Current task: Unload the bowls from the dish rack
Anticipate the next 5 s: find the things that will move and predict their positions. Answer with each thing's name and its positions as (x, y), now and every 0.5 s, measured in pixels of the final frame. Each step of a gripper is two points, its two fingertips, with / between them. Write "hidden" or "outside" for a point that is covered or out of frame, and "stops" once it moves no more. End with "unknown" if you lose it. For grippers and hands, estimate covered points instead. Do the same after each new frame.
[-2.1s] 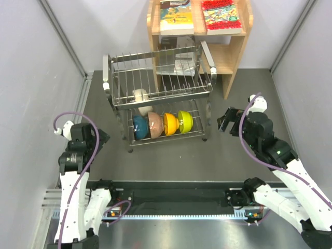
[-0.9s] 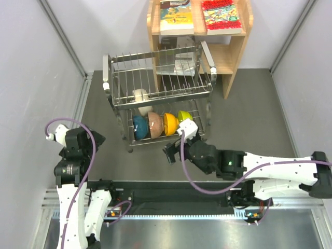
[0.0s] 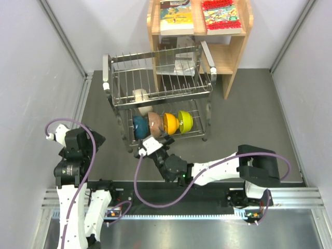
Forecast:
robot's right gripper: (140, 138)/(159, 126) (139, 125)/(156, 112) (131, 130)/(146, 116) (133, 124)/(149, 112) (133, 116)/(149, 104) (132, 114)/(146, 102) (142, 119)/(158, 107) (130, 130)/(148, 118) (123, 134)/(142, 129) (133, 138)/(148, 134) (129, 137)/(145, 133)

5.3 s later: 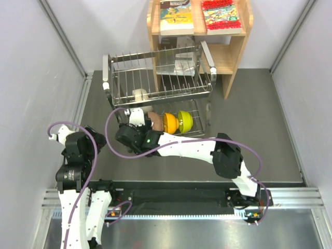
robot's right gripper: (128, 134)/(145, 130) (133, 133)/(149, 131) (135, 132)/(148, 130) (136, 132)/(147, 130) (137, 131)/(147, 130) (137, 131)/(147, 129) (138, 129)/(147, 127) (141, 128)/(148, 126) (142, 129)/(147, 126) (144, 128)/(145, 127) (144, 128)/(144, 127)

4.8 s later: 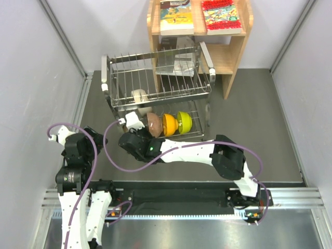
blue bowl with beige interior: (140, 128) (139, 128) (138, 128) (137, 125) (134, 122) (146, 120) (168, 126) (194, 131) (217, 132) (229, 126) (228, 123)
robot's right gripper: (144, 128)/(144, 127) (143, 127)/(144, 127) (142, 124)/(142, 124) (145, 121)/(145, 121) (147, 116)/(147, 116) (161, 110)/(161, 110) (185, 122)/(186, 122) (209, 133)/(210, 133) (234, 135)/(235, 135) (243, 130)/(243, 130) (242, 124)/(242, 124)

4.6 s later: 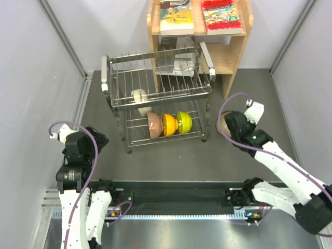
blue bowl with beige interior: (229, 124) (227, 122) (230, 118) (232, 117) stops
robot's left gripper: (90, 150)/(103, 135) (90, 150)/(103, 135) (90, 150)/(103, 135) (92, 148)/(106, 134) (113, 145)/(125, 137) (116, 137)/(129, 131) (116, 110)/(130, 110) (121, 94)/(135, 97) (106, 109)/(124, 110) (107, 128)/(125, 124) (112, 131)/(128, 125)
robot's right gripper: (244, 127)/(244, 127) (241, 125)/(241, 126) (243, 121)/(244, 122) (239, 115)/(247, 120) (243, 108)/(254, 114) (242, 103)/(253, 109) (240, 103)/(252, 109) (236, 103)/(248, 108) (234, 104)/(246, 108) (226, 103)/(239, 106) (211, 107)/(223, 108)

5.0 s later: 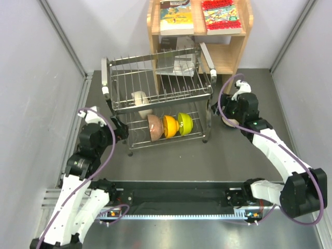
metal dish rack: (160, 99) (157, 100) (149, 104) (135, 110) (129, 109) (127, 109) (127, 111) (127, 111) (127, 111) (126, 110) (123, 105)
pinkish brown bowl: (155, 128) (153, 129) (146, 134) (136, 141) (130, 139) (129, 139) (129, 140) (129, 140) (129, 140) (128, 140) (127, 135)
orange bowl: (171, 127) (168, 128) (162, 132) (152, 138) (147, 136) (146, 137) (146, 139) (146, 139) (146, 139) (145, 138) (143, 132)
lime green bowl: (185, 124) (183, 126) (177, 129) (167, 134) (161, 132) (160, 133) (160, 135) (160, 135) (160, 135) (160, 134) (157, 127)
white bowl: (142, 105) (140, 106) (133, 110) (121, 118) (115, 116) (115, 116) (115, 117) (115, 117) (115, 117) (114, 116) (111, 113)
robot's left gripper: (111, 132)/(128, 126) (116, 128)/(127, 122) (111, 136)/(117, 134) (95, 148)/(101, 144) (90, 146)/(96, 141) (89, 148)/(94, 142) (89, 149)/(94, 143) (89, 148)/(95, 142) (89, 148)/(95, 142) (89, 149)/(94, 142) (88, 146)/(93, 139)
robot's right gripper: (212, 107)/(224, 108) (204, 108)/(215, 108) (193, 112)/(204, 112) (177, 117)/(188, 115) (166, 114)/(177, 112) (172, 115)/(186, 114) (197, 113)/(211, 113) (197, 128)/(206, 125) (181, 140)/(193, 135) (178, 135)/(182, 134) (174, 126)/(178, 124)

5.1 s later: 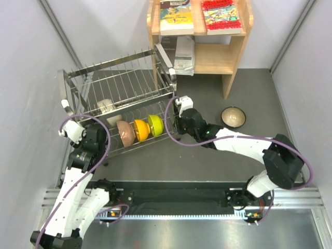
metal dish rack: (121, 103) (122, 99) (125, 98) (127, 98) (126, 98) (124, 95) stops
pinkish brown bowl: (126, 133) (126, 128) (128, 127) (130, 127) (129, 127) (126, 125) (125, 123) stops
white bowl: (109, 112) (111, 107) (115, 105) (117, 105) (117, 105) (115, 102) stops
robot's left gripper: (88, 144)/(94, 138) (89, 136)/(94, 129) (90, 135)/(98, 126) (88, 135)/(101, 125) (95, 137)/(109, 129) (110, 140)/(124, 134) (113, 140)/(126, 134) (111, 139)/(121, 131) (113, 136)/(125, 130) (118, 136)/(130, 132) (122, 135)/(129, 133)
robot's right gripper: (174, 124)/(178, 122) (174, 120)/(178, 119) (169, 120)/(179, 116) (170, 117)/(181, 113) (170, 116)/(181, 112) (167, 116)/(178, 112) (169, 115)/(180, 111) stops

